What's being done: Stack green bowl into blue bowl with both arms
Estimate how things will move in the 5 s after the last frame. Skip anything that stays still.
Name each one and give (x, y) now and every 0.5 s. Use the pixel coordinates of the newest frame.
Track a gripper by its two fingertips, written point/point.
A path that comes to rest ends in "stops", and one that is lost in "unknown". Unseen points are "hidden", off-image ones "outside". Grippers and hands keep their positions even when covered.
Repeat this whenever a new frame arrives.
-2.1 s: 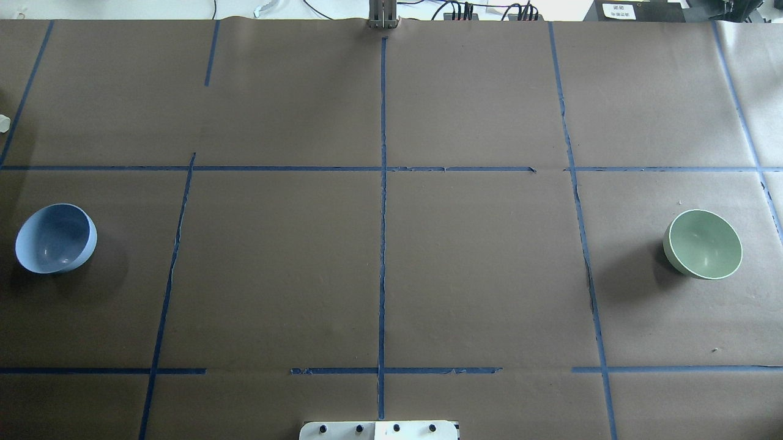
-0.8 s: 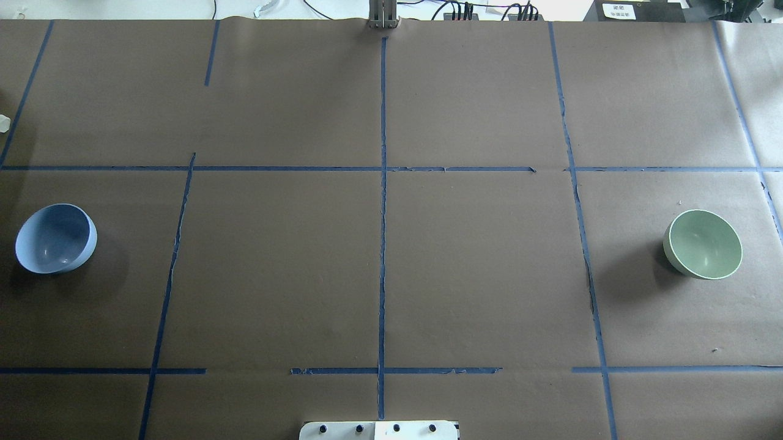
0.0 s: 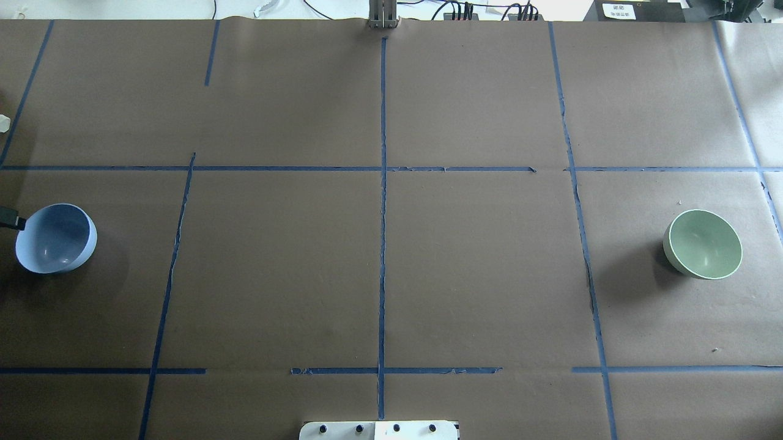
blue bowl: (56, 238) (57, 238) (66, 237) (135, 197) (274, 201) (361, 224) (378, 233) stops
robot's left gripper: outside/(36, 221) (26, 240)/(62, 238) (50, 238)/(56, 237) (104, 196)/(106, 195) (262, 203)/(264, 202) (342, 226)/(344, 225) (352, 231)/(357, 230) (307, 215)/(351, 207) (137, 149)/(187, 158) outside outside
robot's right gripper: outside outside outside outside outside outside outside outside outside outside (780, 203)/outside

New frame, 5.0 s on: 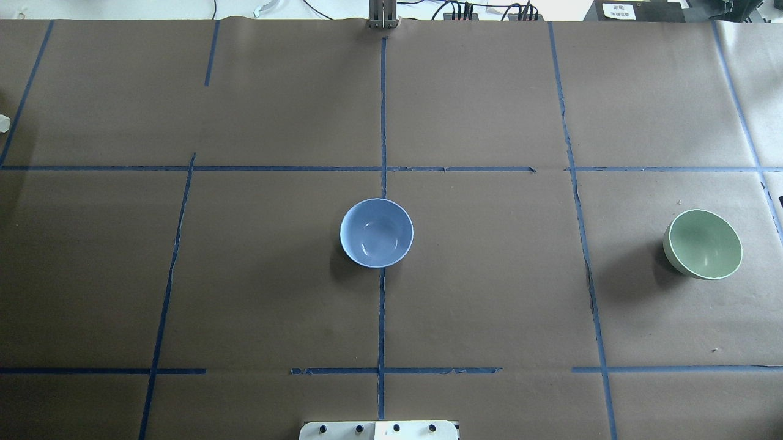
green bowl: (702, 244) (702, 244) (702, 244) (679, 235) (579, 197) (483, 191) (416, 216) (373, 233) stops
robot's right gripper: (781, 202)/outside (728, 231)/(768, 230) (711, 248)/(741, 247) (706, 244)/(708, 244) (618, 198)/(620, 199) (471, 207)/(473, 208) (404, 238)/(406, 239) (406, 246)/(408, 247) (409, 247)/(411, 247) (413, 209)/(442, 219) (507, 147)/(554, 156)

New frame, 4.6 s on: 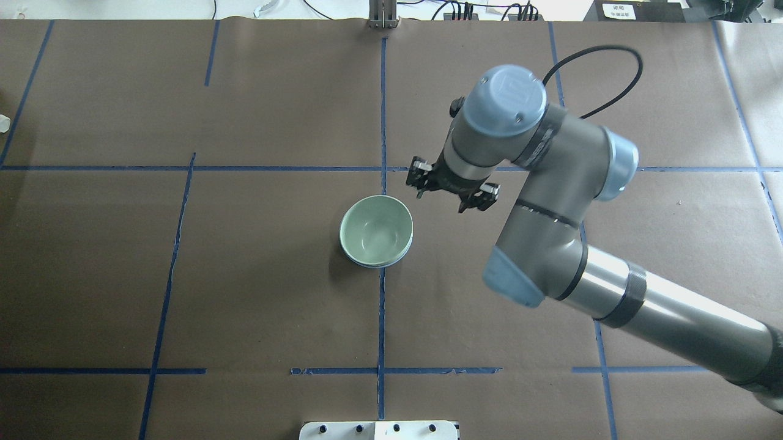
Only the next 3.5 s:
robot's right gripper: (420, 199)/(454, 211) (529, 140)/(576, 147) (702, 129)/(749, 123) outside outside outside outside outside

